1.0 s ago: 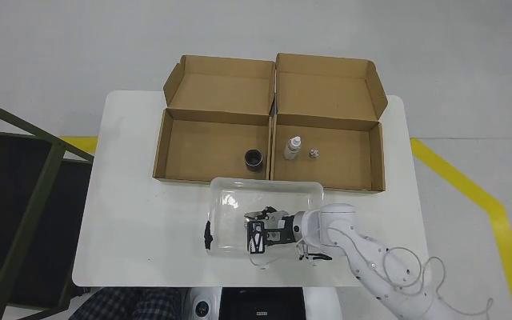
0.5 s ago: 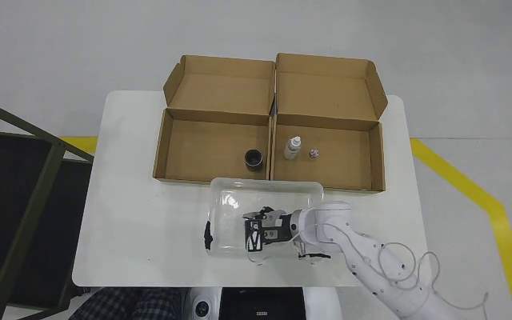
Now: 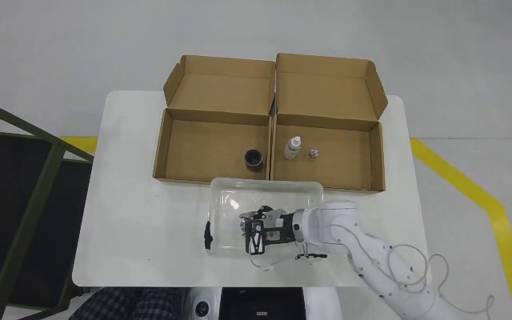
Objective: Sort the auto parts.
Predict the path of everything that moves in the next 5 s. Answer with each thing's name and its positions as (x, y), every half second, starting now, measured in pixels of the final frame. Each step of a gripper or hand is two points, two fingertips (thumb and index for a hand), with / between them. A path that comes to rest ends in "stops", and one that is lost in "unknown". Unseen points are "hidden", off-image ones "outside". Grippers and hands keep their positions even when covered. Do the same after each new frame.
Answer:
round silver metal part: (246, 222) (245, 214) (252, 199) (261, 186) (272, 177) (265, 171) (257, 165) (249, 155) (243, 143) hidden hidden
human hand: outside outside outside outside outside outside outside outside (82, 307)/(42, 318) (90, 298)/(48, 310) (93, 294)/(54, 305)
robot's right gripper: (243, 233)/(243, 217) (241, 224)/(241, 206) (243, 209)/(245, 190) (254, 197)/(257, 177) (266, 187)/(271, 167) (263, 183)/(268, 164) (252, 174)/(257, 156) (238, 165)/(243, 148) (236, 151)/(241, 137) (239, 143)/(244, 130) (241, 140)/(247, 127)

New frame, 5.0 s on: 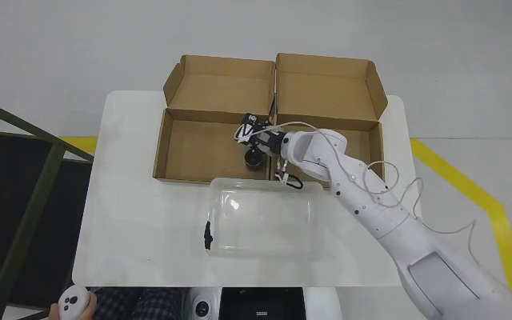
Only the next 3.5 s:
human hand: (93, 294)/(54, 305) (88, 298)/(48, 310) (75, 307)/(37, 318) outside outside outside outside outside
robot's right gripper: (241, 140)/(247, 127) (244, 143)/(252, 127) (235, 139)/(244, 120) (233, 151)/(244, 124) (261, 182)/(287, 129) (299, 186)/(334, 139) (345, 194)/(388, 154) (365, 196)/(413, 162)

